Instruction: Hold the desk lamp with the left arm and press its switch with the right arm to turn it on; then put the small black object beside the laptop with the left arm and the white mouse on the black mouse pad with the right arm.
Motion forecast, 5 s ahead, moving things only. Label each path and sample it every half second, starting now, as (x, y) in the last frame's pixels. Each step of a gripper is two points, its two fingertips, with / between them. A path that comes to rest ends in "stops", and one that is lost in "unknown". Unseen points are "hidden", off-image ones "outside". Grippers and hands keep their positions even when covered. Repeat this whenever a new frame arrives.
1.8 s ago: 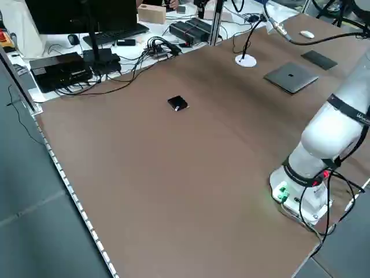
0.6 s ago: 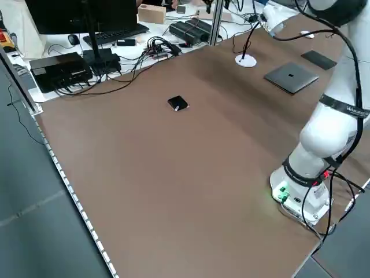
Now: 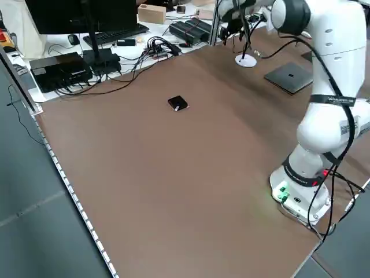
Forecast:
left gripper: (224, 45)/(240, 41) (231, 53)/(247, 51) (238, 61)/(253, 61) (242, 64)/(256, 65) (244, 63)/(257, 64) (244, 62)/(256, 62) (244, 61)/(254, 60) (243, 60)/(252, 59) (243, 60)/(251, 58) stops
right gripper: outside outside (240, 45)/(245, 43) (241, 47)/(245, 45) (242, 50)/(246, 49) (244, 52)/(247, 51) (245, 53)/(248, 52) (246, 53)/(249, 52) stops

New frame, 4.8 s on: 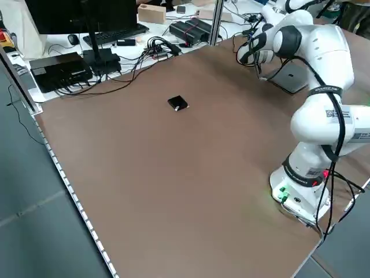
left gripper: (242, 59)/(250, 57) (242, 59)/(249, 57) (242, 59)/(249, 57) (242, 59)/(249, 57) (242, 59)/(249, 57) (242, 59)/(249, 57) (242, 59)/(249, 57) (241, 59)/(249, 58) (240, 60)/(250, 58) (238, 61)/(252, 59) (235, 60)/(251, 59)
right gripper: (248, 54)/(250, 53) (248, 56)/(251, 55) (249, 58)/(251, 56) (249, 58)/(251, 57) (249, 59)/(251, 58) (249, 60)/(251, 59) (249, 60)/(251, 59) (249, 59)/(251, 58) (251, 54)/(253, 53) (253, 49)/(256, 48) (259, 43)/(262, 42)

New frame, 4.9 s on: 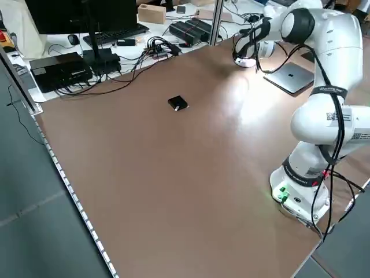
white computer mouse: hidden hidden (307, 34) (307, 34) (307, 34) (307, 34) (309, 34) (311, 33) (314, 43) (318, 54) (318, 56)
left gripper: (236, 61)/(253, 60) (228, 55)/(244, 53) (220, 48)/(236, 46) (219, 39)/(237, 36) (221, 31)/(239, 26) (227, 25)/(245, 20) (221, 20)/(239, 15) (212, 14)/(230, 9) (203, 19)/(221, 14) (192, 40)/(209, 35) (177, 77)/(192, 71)
right gripper: (254, 45)/(257, 43) (276, 38)/(282, 35) (297, 31)/(307, 27) (303, 31)/(313, 27) (304, 33)/(314, 29) (305, 34)/(311, 31) (306, 33)/(312, 31) (308, 32)/(314, 30) (311, 42)/(317, 40) (314, 53)/(320, 51) (315, 55)/(321, 52)

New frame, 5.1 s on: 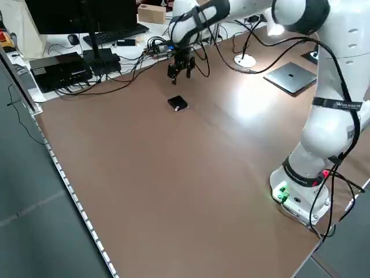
small black box: (178, 103) (178, 103) (178, 103) (178, 103) (183, 102) (205, 96) (227, 90) (246, 85) (252, 86) (257, 87) (257, 87)
left gripper: (174, 84)/(188, 78) (173, 92)/(187, 86) (172, 100)/(186, 95) (172, 107)/(185, 102) (177, 105)/(189, 101) (200, 98)/(211, 94) (222, 90)/(232, 88) (242, 85)/(251, 82) (248, 86)/(257, 84) (251, 83)/(260, 80) (238, 60)/(250, 56)
right gripper: (315, 56)/(321, 53) (315, 54)/(322, 50) (315, 52)/(323, 48) (314, 49)/(324, 45) (315, 44)/(324, 39) (315, 41)/(325, 37) (315, 39)/(325, 34) (316, 36)/(326, 32) (316, 33)/(326, 29) (316, 29)/(327, 25) (317, 25)/(329, 22)

